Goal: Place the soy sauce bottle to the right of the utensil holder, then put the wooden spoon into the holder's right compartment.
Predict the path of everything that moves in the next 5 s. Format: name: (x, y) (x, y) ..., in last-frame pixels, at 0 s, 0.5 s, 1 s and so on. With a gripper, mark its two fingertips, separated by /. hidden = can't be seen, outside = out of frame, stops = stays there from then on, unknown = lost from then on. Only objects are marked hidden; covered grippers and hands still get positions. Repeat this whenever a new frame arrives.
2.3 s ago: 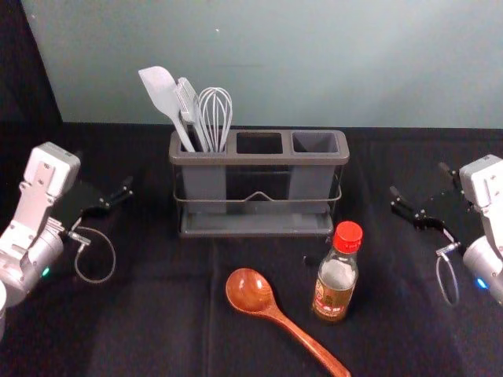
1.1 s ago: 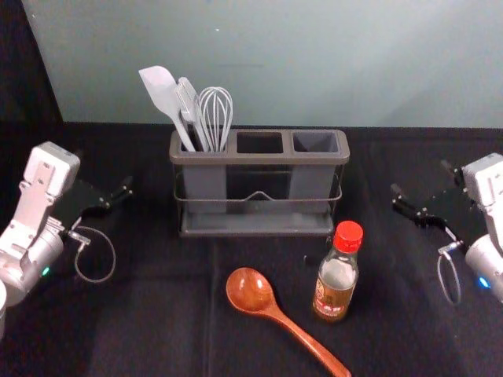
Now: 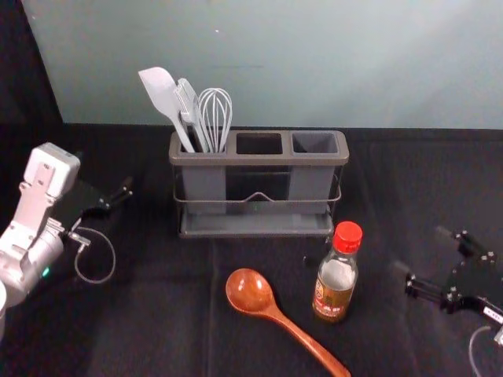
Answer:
soy sauce bottle with red cap: (337, 275) (337, 275) (337, 275) (337, 275) (337, 275) (338, 274) (343, 272) (375, 259) (415, 238) (415, 212) (395, 195)
robot's right gripper: (398, 268)/(436, 234) (366, 278)/(397, 235) (330, 258)/(359, 215) (320, 256)/(349, 215) (321, 255)/(349, 215) (328, 244)/(343, 223) (331, 241)/(342, 224) (366, 229)/(379, 213) (422, 203)/(438, 191) (420, 176)/(436, 167) (392, 158)/(407, 148)

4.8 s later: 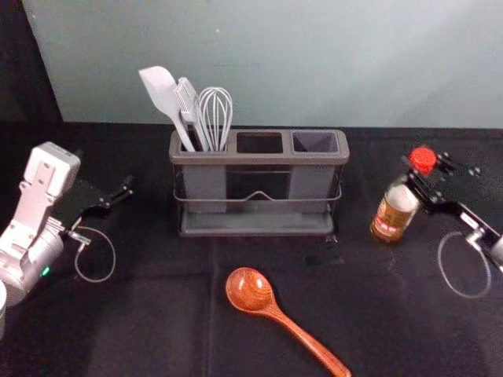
soy sauce bottle with red cap: (402, 198) (386, 191) (374, 186) (372, 186) stops
robot's right gripper: (402, 164)/(418, 154) (383, 152)/(397, 143) (371, 153)/(385, 143) (368, 154)/(382, 145) (363, 159)/(385, 144) (357, 163)/(394, 140) (365, 159)/(403, 135) (383, 187)/(421, 155) (345, 282)/(374, 240) (289, 330)/(309, 280) (255, 326)/(275, 278)

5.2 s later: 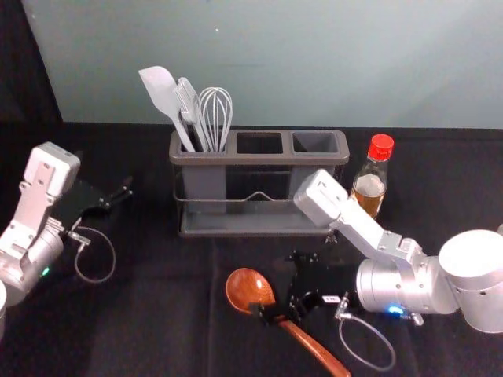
wooden spoon: (280, 317) (280, 317) (280, 317) (280, 317) (280, 317) (279, 318) (278, 318) (278, 319) (278, 319) (277, 317) (278, 251)
robot's right gripper: (253, 311)/(276, 267) (243, 311)/(269, 268) (237, 316)/(263, 273) (234, 317)/(260, 274) (235, 318)/(261, 275) (238, 315)/(264, 272) (236, 318)/(262, 275) (235, 319)/(260, 276) (236, 315)/(258, 279) (236, 314)/(257, 278) (237, 240)/(264, 205)

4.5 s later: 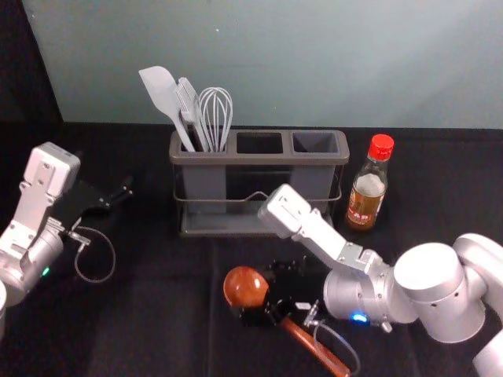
wooden spoon: (277, 317) (278, 251) (307, 150) (324, 74) (322, 47) (316, 49) (313, 55) (311, 62) (309, 74) (307, 85) (306, 96)
robot's right gripper: (236, 314)/(257, 278) (237, 240)/(264, 205) (263, 130)/(300, 96) (297, 35)/(341, 8) (288, 11)/outside (282, 18)/outside (281, 27)/(322, 4) (280, 33)/(320, 9) (280, 46)/(319, 23) (279, 57)/(317, 35) (280, 69)/(318, 47)

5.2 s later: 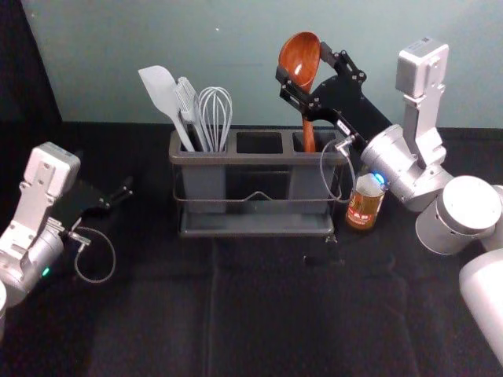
wooden spoon: (305, 101) (305, 107) (306, 117) (305, 126) (302, 142) stops
robot's right gripper: (279, 73)/(317, 51) (281, 79)/(320, 57) (285, 90)/(324, 68) (286, 96)/(324, 75) (283, 99)/(329, 73) (286, 91)/(333, 65) (318, 77)/(375, 53) (383, 114)/(442, 98) (400, 170)/(454, 159) (392, 183)/(443, 172) (392, 183)/(444, 172)

